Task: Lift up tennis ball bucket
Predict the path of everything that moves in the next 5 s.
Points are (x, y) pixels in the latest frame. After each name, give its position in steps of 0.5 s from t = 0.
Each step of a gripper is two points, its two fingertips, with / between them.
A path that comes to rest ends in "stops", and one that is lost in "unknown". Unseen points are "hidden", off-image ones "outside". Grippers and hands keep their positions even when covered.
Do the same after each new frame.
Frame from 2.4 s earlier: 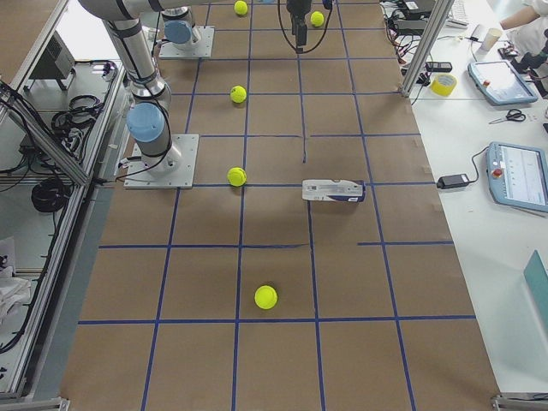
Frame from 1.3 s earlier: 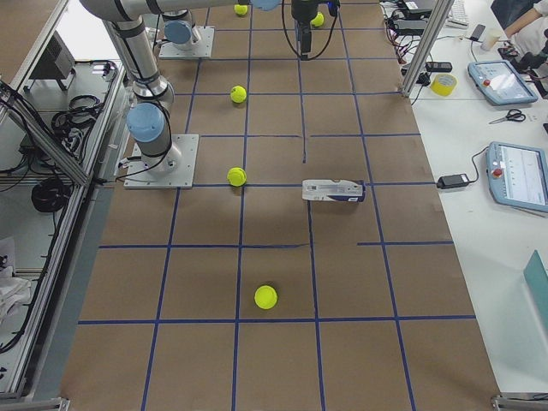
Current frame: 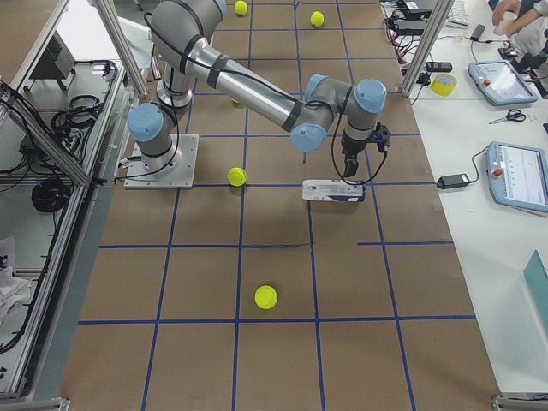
white tennis ball can: (333, 190) (333, 190) (333, 190) (333, 190) (333, 187) (331, 150) (329, 113) (323, 88) (315, 75) (311, 75) (307, 76)
left gripper: (348, 177)/(348, 167) (345, 189)/(343, 175) (341, 201)/(339, 183) (340, 202)/(338, 185) (339, 196)/(337, 181) (339, 157)/(335, 144) (339, 117)/(334, 106) (334, 88)/(324, 80) (325, 69)/(310, 66) (321, 70)/(304, 68) (316, 71)/(298, 70)

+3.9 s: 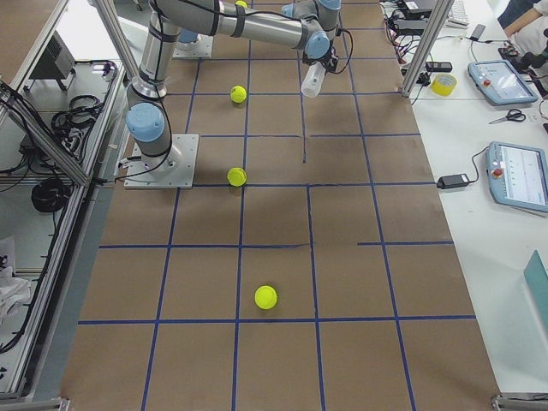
white tennis ball can: (316, 74) (312, 75) (308, 76) (303, 77) stops
left gripper: (326, 69)/(312, 66) (322, 70)/(306, 68) (317, 70)/(299, 69) (313, 71)/(293, 71) (314, 67)/(293, 67) (317, 62)/(294, 61) (322, 52)/(298, 48) (318, 55)/(297, 46) (311, 56)/(297, 44) (303, 56)/(299, 42) (300, 57)/(299, 42)

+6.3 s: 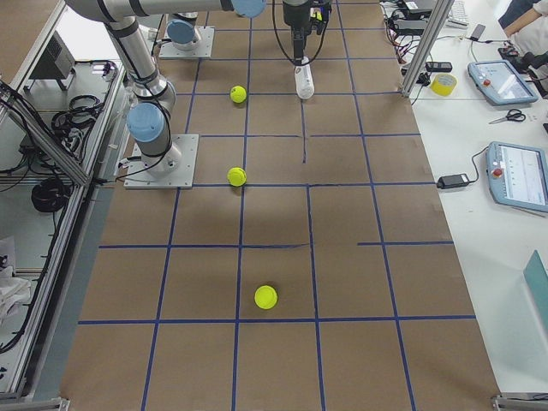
white tennis ball can: (303, 77) (307, 74) (317, 64) (332, 50) (334, 45) (328, 47) (323, 48) stops
right gripper: (295, 59)/(309, 59) (299, 55)/(313, 55) (310, 45)/(324, 45) (325, 31)/(339, 31) (328, 27)/(341, 27) (324, 30)/(336, 30) (321, 31)/(332, 31) (320, 29)/(331, 29) (320, 26)/(331, 26) (320, 24)/(330, 24) (320, 20)/(330, 20)

